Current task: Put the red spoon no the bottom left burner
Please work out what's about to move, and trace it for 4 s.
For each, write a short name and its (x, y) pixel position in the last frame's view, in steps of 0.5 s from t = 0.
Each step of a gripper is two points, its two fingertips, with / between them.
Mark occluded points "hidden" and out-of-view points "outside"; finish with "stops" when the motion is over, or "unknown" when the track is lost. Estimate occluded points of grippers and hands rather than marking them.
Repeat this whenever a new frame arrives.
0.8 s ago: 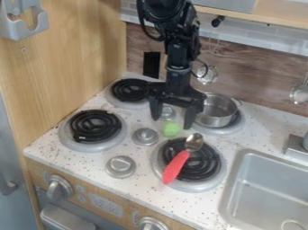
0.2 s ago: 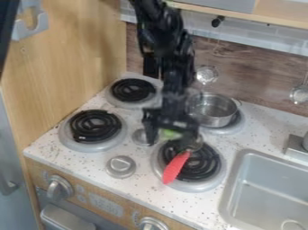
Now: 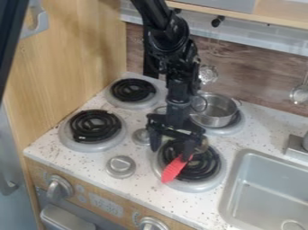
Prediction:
red-handled spoon: (183, 159) (185, 160) (187, 160) (187, 160) (186, 160) (184, 147) (158, 136) (126, 125) (106, 118)
black robot gripper: (154, 151)/(185, 161) (154, 152)/(186, 164) (156, 150)/(188, 163) (162, 155)/(191, 166) (170, 167)/(192, 177) (173, 153)/(192, 160) (148, 141)/(165, 147) (117, 129)/(133, 135) (98, 122)/(113, 128)

